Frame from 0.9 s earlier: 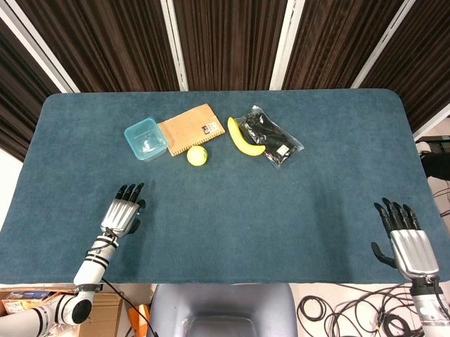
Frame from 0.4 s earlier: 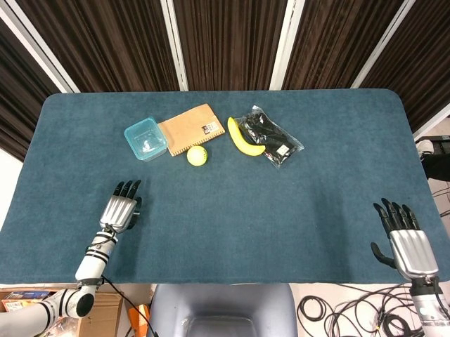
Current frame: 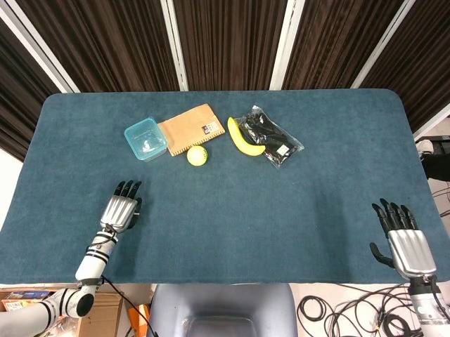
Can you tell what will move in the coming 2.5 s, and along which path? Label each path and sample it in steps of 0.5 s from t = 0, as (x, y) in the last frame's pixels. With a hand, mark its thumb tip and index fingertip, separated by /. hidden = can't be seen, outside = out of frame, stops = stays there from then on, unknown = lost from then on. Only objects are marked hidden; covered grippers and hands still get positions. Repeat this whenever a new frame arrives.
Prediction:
small silver metal cylinder: (136, 213) (135, 212) (130, 208) (124, 204) (121, 201) (119, 200)
left robot hand: (136, 215)/(139, 209) (135, 214)/(137, 209) (131, 210)/(132, 204) (126, 206)/(125, 200) (121, 203)/(120, 197) (117, 204)/(120, 188)

